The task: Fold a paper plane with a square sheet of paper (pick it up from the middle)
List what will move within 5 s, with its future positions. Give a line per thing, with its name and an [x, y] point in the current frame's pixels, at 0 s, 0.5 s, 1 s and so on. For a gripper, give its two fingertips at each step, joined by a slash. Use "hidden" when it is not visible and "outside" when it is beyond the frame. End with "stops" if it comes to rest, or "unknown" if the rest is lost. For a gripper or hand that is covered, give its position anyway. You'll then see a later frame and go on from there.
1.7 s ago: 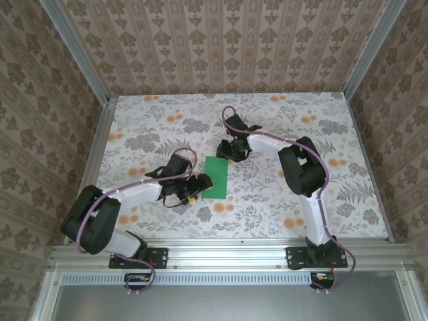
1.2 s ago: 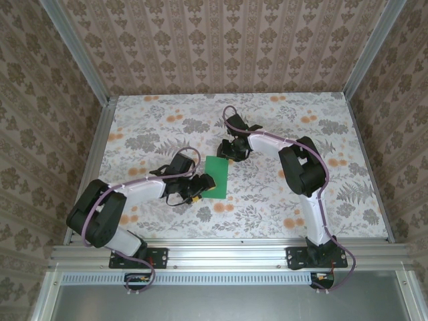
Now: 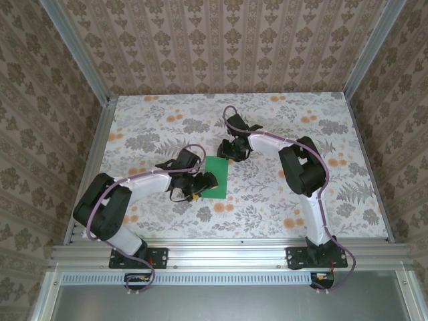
robot's left gripper: [201, 195]/[215, 186] [202, 195]/[215, 187] [199, 196]/[214, 188] [202, 195]/[217, 188] [200, 196]/[215, 189] [203, 195]/[218, 190] [209, 192]/[223, 186] [213, 189]/[224, 183] [219, 188]/[228, 183] [213, 189]/[221, 184] [212, 184]/[219, 179]

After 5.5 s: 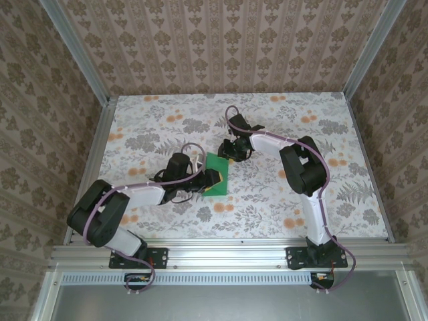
robot's left gripper: [216, 183]/[222, 179] [211, 186]/[212, 186] [209, 187]/[209, 187] [208, 187]/[209, 186] [206, 186]/[213, 183] [212, 182]/[219, 178] [214, 182]/[220, 179] stops
robot's right gripper: [221, 156]/[228, 159] [221, 156]/[228, 159] [221, 155]/[226, 157] [220, 167]/[222, 168] [221, 171]/[223, 172] [221, 171]/[222, 171] [220, 167]/[225, 169] [221, 170]/[226, 172] [222, 173]/[227, 175] [223, 178]/[227, 179] [223, 179]/[224, 180]

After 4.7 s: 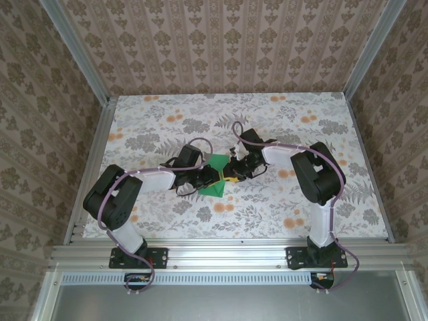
robot's left gripper: [217, 181]/[219, 179] [213, 182]/[220, 179] [208, 187]/[212, 185] [207, 191]/[208, 190] [208, 191]/[209, 191] [208, 191]/[208, 191] [208, 191]/[209, 191] [210, 184]/[211, 183] [213, 190]/[213, 190] stops

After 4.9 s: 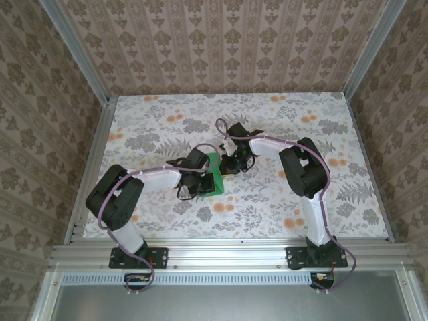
robot's left gripper: [212, 191]/[212, 190] [207, 185]/[210, 184] [200, 194]/[201, 193] [199, 195]/[200, 195] [199, 195]/[200, 195] [199, 195]/[200, 195] [202, 184]/[205, 183] [209, 176]/[210, 175] [209, 177]/[210, 177] stops
robot's right gripper: [221, 175]/[222, 175] [221, 176]/[222, 176] [216, 182]/[217, 182] [215, 176]/[216, 176] stops

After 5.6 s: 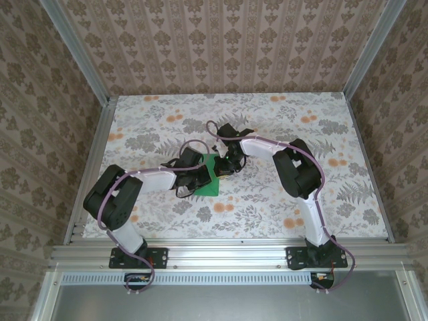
robot's right gripper: [218, 176]/[219, 176] [218, 172]/[222, 172] [216, 179]/[218, 179] [213, 186]/[214, 186] [216, 191]/[217, 192] [214, 190]/[216, 190] [215, 195]/[216, 195] [218, 194]/[219, 194] stops

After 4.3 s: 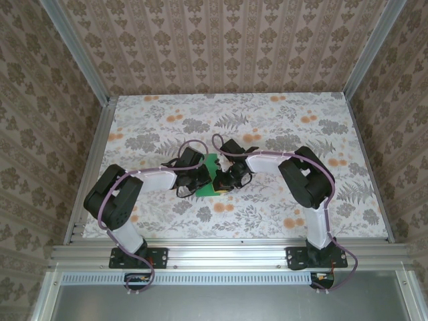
robot's left gripper: [208, 181]/[208, 181] [205, 180]/[206, 180] [199, 176]/[199, 176] [192, 166]/[194, 165] [208, 180]/[208, 179] [202, 181]/[202, 180] [202, 180]/[202, 180] [202, 180]/[202, 180] [204, 180]/[204, 180] [204, 180]/[205, 180] [198, 170]/[205, 164]
robot's right gripper: [215, 191]/[217, 191] [217, 192]/[218, 192] [217, 192]/[218, 192] [218, 193]/[219, 193] [218, 193]/[219, 194] [219, 193]/[220, 193] [211, 184]/[212, 184] [209, 187]/[210, 187] [221, 194]/[222, 194] [229, 192]/[230, 192] [215, 172]/[218, 173]

